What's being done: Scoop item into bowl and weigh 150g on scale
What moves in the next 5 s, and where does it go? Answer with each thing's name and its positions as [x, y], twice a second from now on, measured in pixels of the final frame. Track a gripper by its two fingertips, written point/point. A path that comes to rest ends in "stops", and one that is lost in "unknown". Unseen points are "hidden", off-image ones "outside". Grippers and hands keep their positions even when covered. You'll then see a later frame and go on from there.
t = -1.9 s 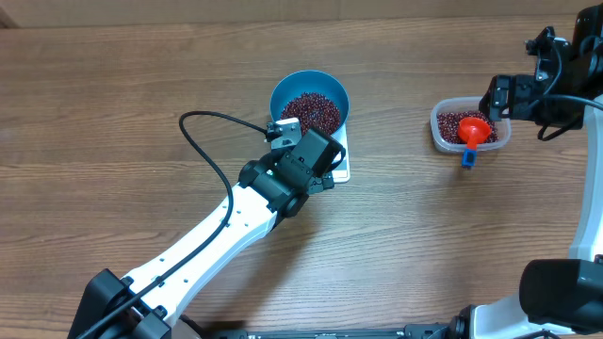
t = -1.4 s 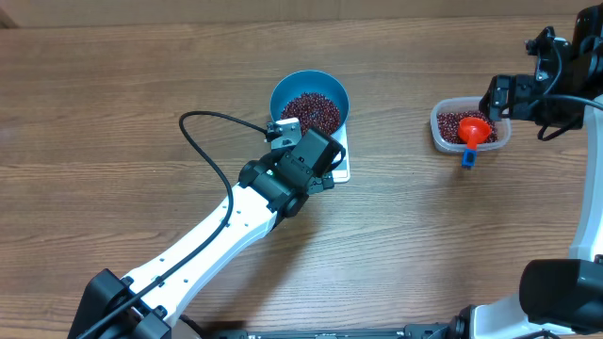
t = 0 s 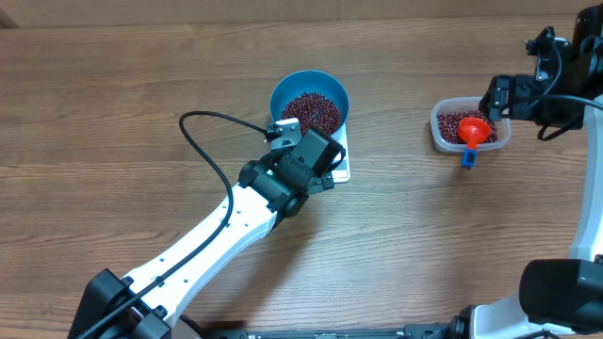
robot's left gripper: [268, 173]/[315, 164] [269, 173]/[316, 165] [269, 173]/[316, 165] [270, 174]/[317, 166] [270, 174]/[317, 166] [268, 176]/[315, 168] [268, 177]/[315, 169] [268, 178]/[314, 170] [241, 174]/[289, 164] [213, 180]/[265, 171] [189, 195]/[245, 186]

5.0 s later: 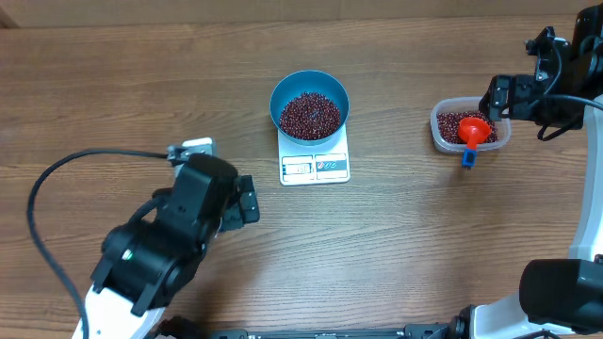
robot's left gripper: [189, 195]/[245, 186] [168, 212]/[226, 201] [149, 230]/[209, 218] [132, 249]/[193, 236] [110, 270]/[171, 254] [92, 288]/[152, 268] [75, 304]/[133, 282] [61, 319]/[117, 291] [54, 322]/[109, 291] [55, 321]/[109, 290] [63, 304]/[117, 279]

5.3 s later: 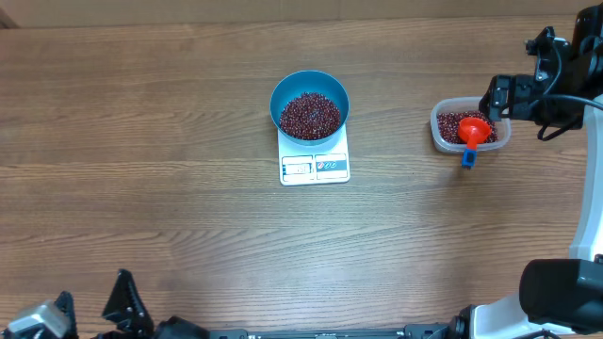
robot's left gripper: [70, 293]/[127, 271] [82, 288]/[141, 269] [95, 269]/[155, 255] [117, 229]/[175, 220] [134, 210]/[191, 205] [142, 197]/[197, 195] [154, 193]/[204, 193] [159, 198]/[208, 198] stops

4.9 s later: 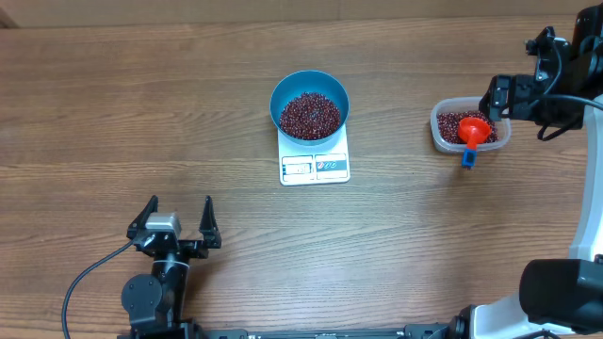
robot's right gripper: [483, 108]/[535, 114] [483, 108]/[535, 114] [483, 108]/[535, 114] [483, 108]/[535, 113] [483, 108]/[535, 114] [483, 108]/[535, 113] [483, 108]/[535, 114] [483, 105]/[536, 110] [461, 62]/[515, 59] [433, 67]/[484, 62] [429, 112]/[475, 108]

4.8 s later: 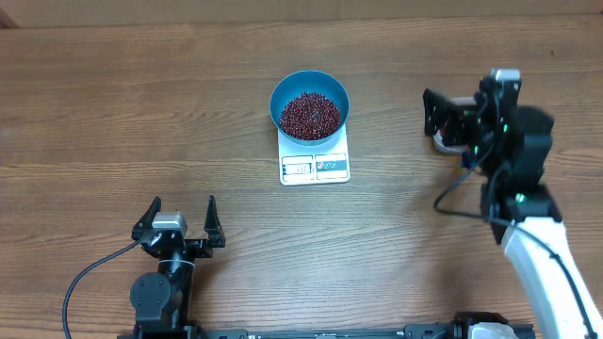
robot's right gripper: [428, 97]/[474, 96] [428, 150]/[475, 143] [428, 168]/[474, 162] [422, 182]/[466, 179] [424, 193]/[468, 194] [432, 191]/[478, 193] [441, 188]/[491, 187] [433, 191]/[485, 185] [428, 193]/[479, 184] stops

